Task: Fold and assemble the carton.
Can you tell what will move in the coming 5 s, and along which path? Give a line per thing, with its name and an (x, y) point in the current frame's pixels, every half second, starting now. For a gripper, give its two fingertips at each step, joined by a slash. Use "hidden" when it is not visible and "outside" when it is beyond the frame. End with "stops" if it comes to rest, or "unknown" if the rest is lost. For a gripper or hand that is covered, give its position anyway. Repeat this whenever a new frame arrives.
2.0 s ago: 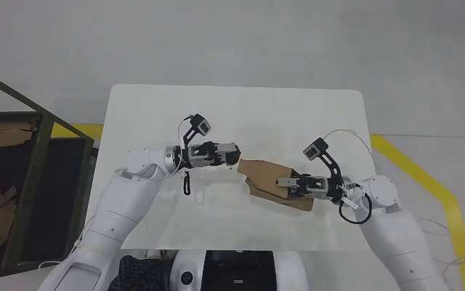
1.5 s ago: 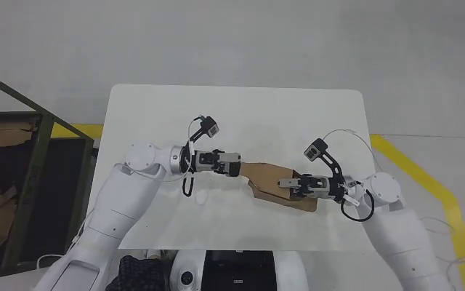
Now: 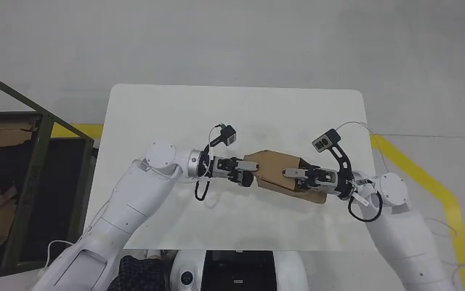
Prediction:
brown cardboard carton: (284, 176) (286, 176) (286, 176) (285, 176) (283, 180) (280, 182) (280, 182) (280, 189) (279, 194) (279, 183) (278, 176)
robot's left gripper: (253, 178)/(257, 166) (252, 175)/(254, 161) (258, 178)/(259, 162) (258, 178)/(259, 163) (260, 181)/(262, 166) (261, 183)/(264, 169) (261, 182)/(263, 168) (252, 175)/(251, 162) (250, 163)/(247, 160) (240, 146)/(238, 165) (240, 144)/(239, 163)
robot's right gripper: (282, 172)/(282, 172) (287, 172)/(286, 172) (285, 172)/(285, 173) (287, 172)/(286, 172) (283, 179)/(283, 179) (281, 179)/(281, 179) (281, 179)/(280, 179) (284, 189)/(283, 189) (279, 192)/(279, 193) (279, 178)/(278, 179) (278, 173)/(277, 173)

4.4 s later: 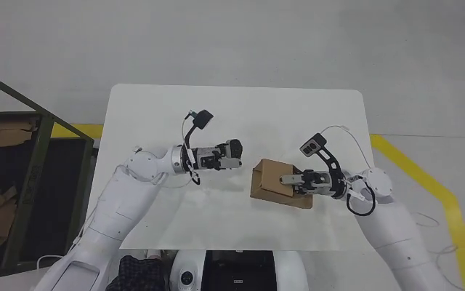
brown cardboard carton: (279, 184) (278, 178) (278, 171) (277, 170) (276, 170) (275, 170) (270, 173) (268, 175) (270, 175) (269, 173) (263, 166)
robot's left gripper: (242, 148)/(240, 164) (240, 146)/(238, 165) (241, 139)/(238, 170) (248, 142)/(250, 183) (251, 142)/(253, 188) (247, 141)/(251, 187) (254, 150)/(255, 196) (256, 152)/(255, 199) (258, 156)/(257, 195) (259, 158)/(258, 191) (255, 153)/(255, 186)
robot's right gripper: (279, 180)/(279, 180) (279, 174)/(278, 174) (281, 163)/(280, 163) (279, 163)/(278, 163) (278, 163)/(278, 163) (275, 163)/(275, 163) (268, 171)/(268, 171) (267, 172)/(266, 172) (266, 172)/(266, 172) (273, 165)/(263, 173) (290, 162)/(276, 169)

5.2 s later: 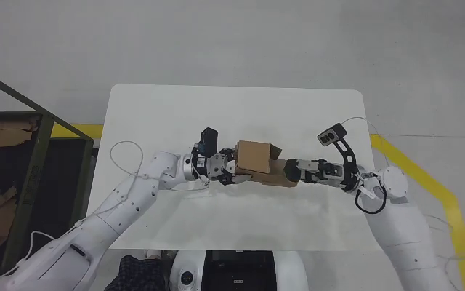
brown cardboard carton: (260, 164) (259, 162) (259, 161) (259, 163) (263, 167) (264, 167) (265, 171) (266, 172) (265, 169) (263, 164) (262, 158)
robot's right gripper: (298, 163)/(285, 169) (275, 191)/(275, 191) (269, 179)/(269, 180) (274, 173)/(274, 174) (268, 171)/(268, 171) (282, 161)/(282, 161) (293, 145)/(293, 145) (278, 158)/(278, 158) (273, 157)/(273, 157) (305, 162)/(305, 163) (281, 168)/(281, 168)

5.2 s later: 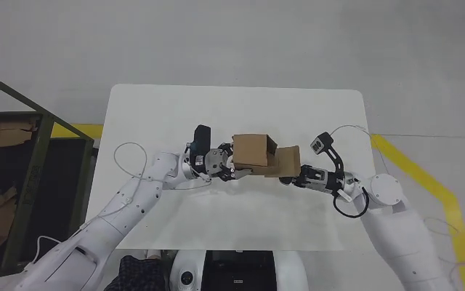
brown cardboard carton: (261, 156) (261, 156) (261, 159) (262, 162) (265, 164) (265, 164) (262, 166) (263, 166) (266, 166) (265, 164) (260, 163)
robot's left gripper: (249, 142)/(251, 175) (253, 147)/(255, 176) (250, 146)/(252, 175) (250, 152)/(251, 177) (253, 155)/(254, 180) (250, 145)/(249, 190) (248, 140)/(247, 187) (249, 140)/(248, 186) (255, 150)/(255, 174) (252, 147)/(252, 171) (246, 148)/(248, 171)
robot's right gripper: (277, 170)/(277, 170) (275, 169)/(275, 169) (291, 163)/(291, 164) (304, 158)/(298, 165) (284, 171)/(282, 173) (284, 171)/(284, 171) (281, 174)/(281, 175) (280, 174)/(280, 174) (282, 173)/(282, 173) (290, 169)/(289, 172) (300, 176)/(300, 176)

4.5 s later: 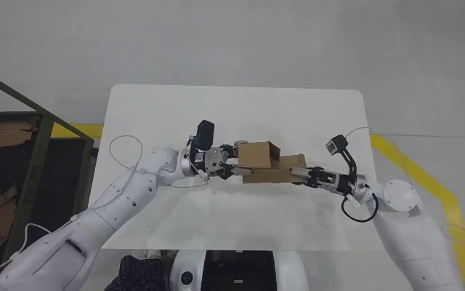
brown cardboard carton: (265, 164) (260, 163) (263, 167) (266, 173) (268, 176) (268, 175) (268, 175) (269, 175) (265, 170) (267, 174) (266, 177)
robot's left gripper: (252, 147)/(252, 171) (246, 148)/(248, 171) (250, 151)/(251, 175) (255, 155)/(255, 180) (258, 156)/(257, 181) (255, 154)/(254, 179) (256, 157)/(255, 182) (258, 157)/(257, 182) (251, 151)/(251, 176) (254, 153)/(253, 179) (261, 161)/(260, 186)
robot's right gripper: (290, 169)/(289, 172) (300, 176)/(300, 176) (281, 178)/(281, 178) (275, 176)/(275, 176) (265, 177)/(265, 177) (288, 164)/(288, 164) (282, 161)/(282, 161) (270, 167)/(270, 167) (314, 166)/(314, 166) (292, 176)/(292, 176) (285, 173)/(285, 173)

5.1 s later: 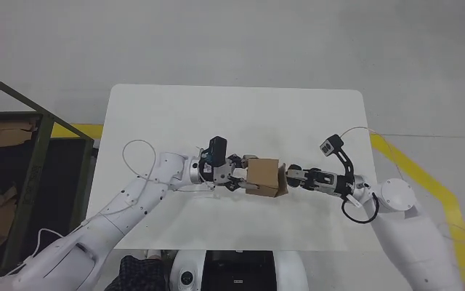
robot's right gripper: (285, 173)/(285, 173) (286, 176)/(284, 181) (285, 178)/(282, 182) (282, 180)/(280, 183) (282, 179)/(280, 182) (281, 180)/(280, 181) (278, 180)/(277, 181) (277, 175)/(276, 180) (283, 180)/(283, 180) (280, 181)/(279, 181) (282, 176)/(282, 176)

